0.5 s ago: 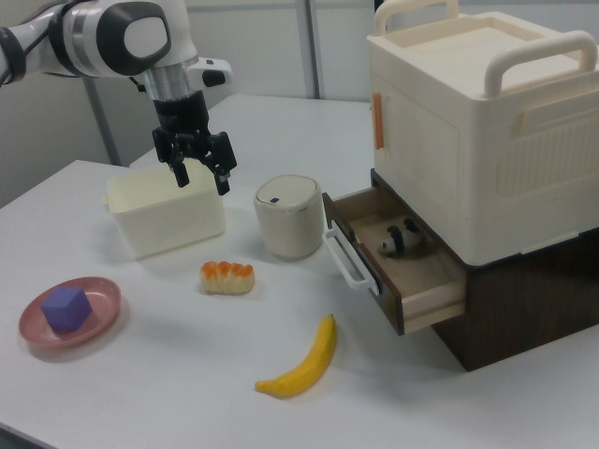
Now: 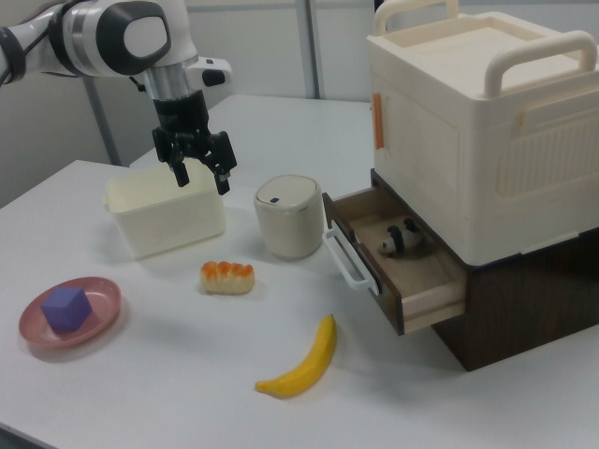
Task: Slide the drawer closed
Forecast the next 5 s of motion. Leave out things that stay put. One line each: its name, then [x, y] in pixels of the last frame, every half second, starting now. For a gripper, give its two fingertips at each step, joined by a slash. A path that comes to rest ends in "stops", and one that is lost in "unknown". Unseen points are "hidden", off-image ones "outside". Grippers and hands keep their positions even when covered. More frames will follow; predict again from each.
wooden drawer with white handle: [395, 256] [395, 256] [395, 256] [395, 256] [395, 256] [395, 256] [404, 254] [415, 251] [425, 247] [435, 243] [435, 243]
gripper: [225, 193]/[188, 186] [225, 190]/[189, 183] [211, 193]/[205, 192] [214, 197]/[213, 197] [269, 228]/[268, 228] [307, 274]/[306, 274] [339, 290]/[339, 290] [371, 277]/[370, 277] [389, 256]/[389, 255] [394, 252]/[393, 251] [370, 239]/[370, 239]

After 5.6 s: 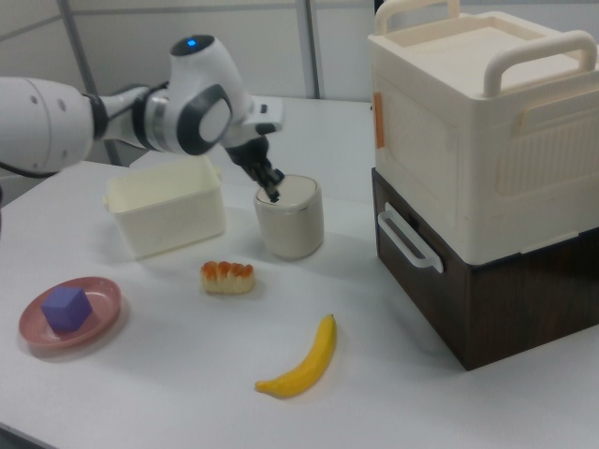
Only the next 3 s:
gripper: [277, 199]/[277, 199] [223, 196]/[222, 195] [207, 191]/[191, 188] [213, 187]/[177, 180] stops

